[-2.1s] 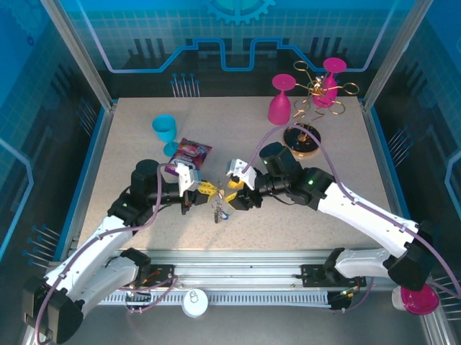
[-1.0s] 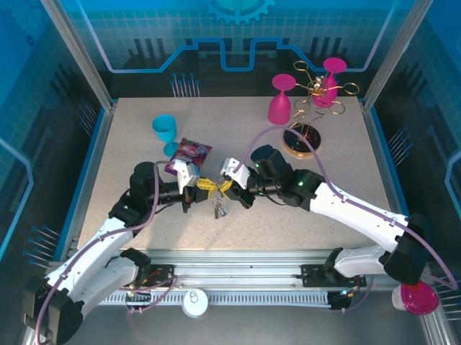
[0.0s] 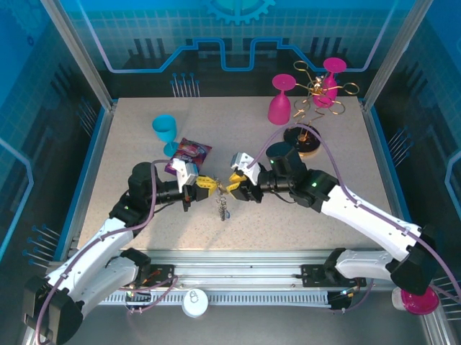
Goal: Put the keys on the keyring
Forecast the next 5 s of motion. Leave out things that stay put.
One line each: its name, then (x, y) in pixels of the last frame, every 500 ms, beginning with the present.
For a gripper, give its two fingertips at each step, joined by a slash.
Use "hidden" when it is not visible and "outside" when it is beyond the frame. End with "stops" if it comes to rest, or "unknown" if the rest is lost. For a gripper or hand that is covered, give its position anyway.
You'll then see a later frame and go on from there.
key with blue tag: (227, 213) (224, 213) (220, 211) (220, 210) (223, 209) (221, 211) (223, 211) (217, 209) (208, 207) (208, 209) (212, 206)
robot's right gripper: (228, 189)/(231, 181) (221, 188)/(222, 183) (220, 187)/(220, 187) (223, 190)/(223, 189) (221, 191)/(221, 190) (227, 194)/(230, 184) (223, 192)/(225, 187) (227, 190)/(227, 190) (224, 195)/(225, 189) (225, 185)/(226, 179) (221, 185)/(222, 183)

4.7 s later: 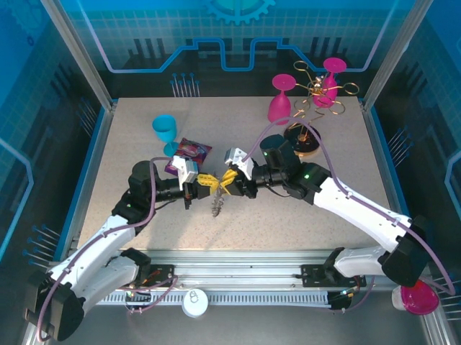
key with blue tag: (215, 209) (208, 204) (240, 209) (236, 208) (232, 207) (228, 206) (228, 208) (228, 210) (229, 211) (224, 213) (226, 212)
robot's right gripper: (222, 185)/(224, 180) (222, 184)/(222, 183) (223, 187)/(223, 187) (221, 190)/(221, 189) (222, 191)/(222, 186) (225, 187)/(227, 181) (223, 185)/(224, 181) (223, 183)/(223, 183) (222, 189)/(222, 189) (223, 194)/(224, 187) (228, 195)/(232, 184)

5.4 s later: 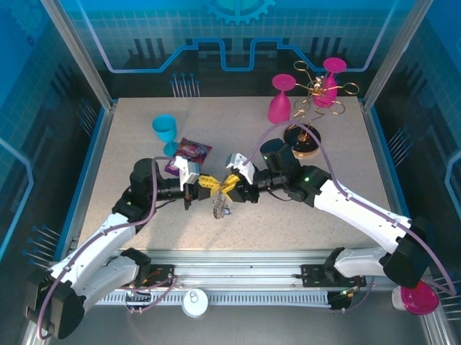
robot's right gripper: (224, 192)/(225, 186) (228, 191)/(228, 191) (225, 193)/(225, 191) (228, 185)/(229, 179) (222, 183)/(223, 179) (223, 183)/(223, 183) (223, 188)/(223, 188) (220, 188)/(221, 188) (230, 192)/(233, 183) (224, 190)/(225, 186) (222, 193)/(222, 192)

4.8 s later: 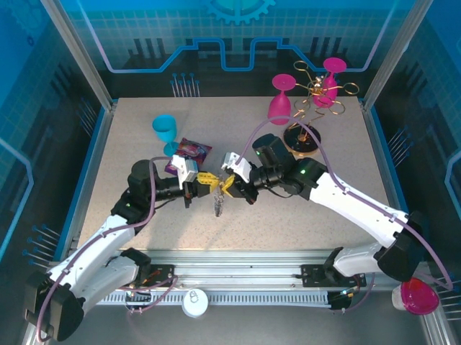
key with blue tag: (219, 208) (222, 208) (226, 209) (224, 208) (217, 208) (229, 215) (221, 208) (222, 208) (223, 210) stops
robot's right gripper: (225, 189)/(225, 189) (221, 196)/(222, 190) (228, 184)/(230, 177) (222, 183)/(224, 178) (222, 181)/(222, 181) (223, 185)/(223, 185) (221, 187)/(221, 187) (228, 187)/(230, 180) (224, 185)/(225, 182) (222, 186)/(223, 184) (226, 180)/(227, 176)

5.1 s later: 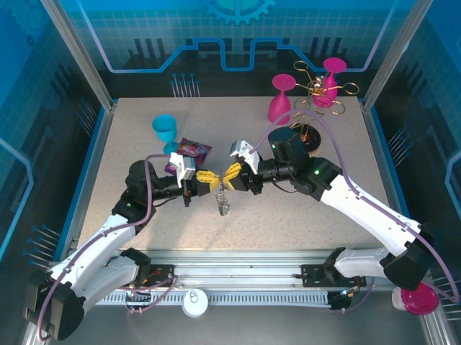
key with blue tag: (226, 207) (223, 206) (224, 207) (228, 211) (223, 211) (222, 209) (216, 204) (215, 204) (216, 205) (221, 207) (228, 209)
robot's right gripper: (226, 180)/(227, 176) (222, 182)/(223, 179) (223, 181)/(223, 181) (222, 186)/(222, 185) (224, 188)/(225, 181) (228, 192)/(232, 181) (223, 189)/(224, 188) (221, 191)/(222, 186) (228, 181)/(230, 176) (223, 180)/(223, 178) (223, 181)/(223, 181)

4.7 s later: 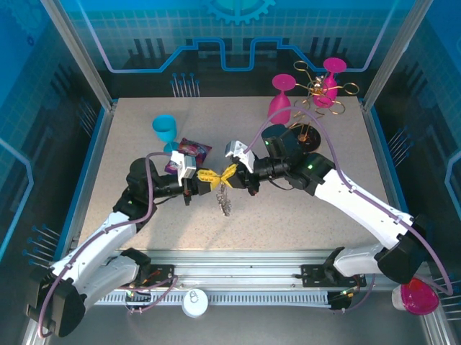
large metal keyring: (223, 193) (223, 197) (219, 197) (222, 196) (218, 196) (219, 194) (220, 195) (220, 194) (221, 194) (222, 196) (214, 191)
key with blue tag: (228, 208) (228, 210) (218, 210) (228, 210) (223, 207) (224, 200) (223, 208) (224, 208) (225, 208) (225, 210) (224, 206)
key with yellow tag: (226, 183) (225, 187) (225, 191) (223, 188) (222, 189) (226, 191) (227, 186) (226, 188) (225, 189) (222, 188) (214, 186)
robot's left gripper: (220, 179)/(220, 179) (219, 183)/(219, 185) (219, 187)/(219, 187) (219, 184)/(219, 184) (220, 182)/(220, 182) (219, 183)/(219, 183) (219, 183)/(219, 183) (219, 185)/(219, 185) (219, 185)/(219, 185) (218, 187)/(218, 187) (202, 165)/(215, 188)
robot's right gripper: (223, 179)/(223, 179) (222, 183)/(222, 183) (225, 189)/(225, 182) (227, 192)/(230, 180) (222, 191)/(223, 184) (225, 189)/(225, 188) (227, 183)/(227, 182) (227, 185)/(227, 185) (225, 186)/(225, 186) (225, 183)/(225, 183) (232, 180)/(233, 180)

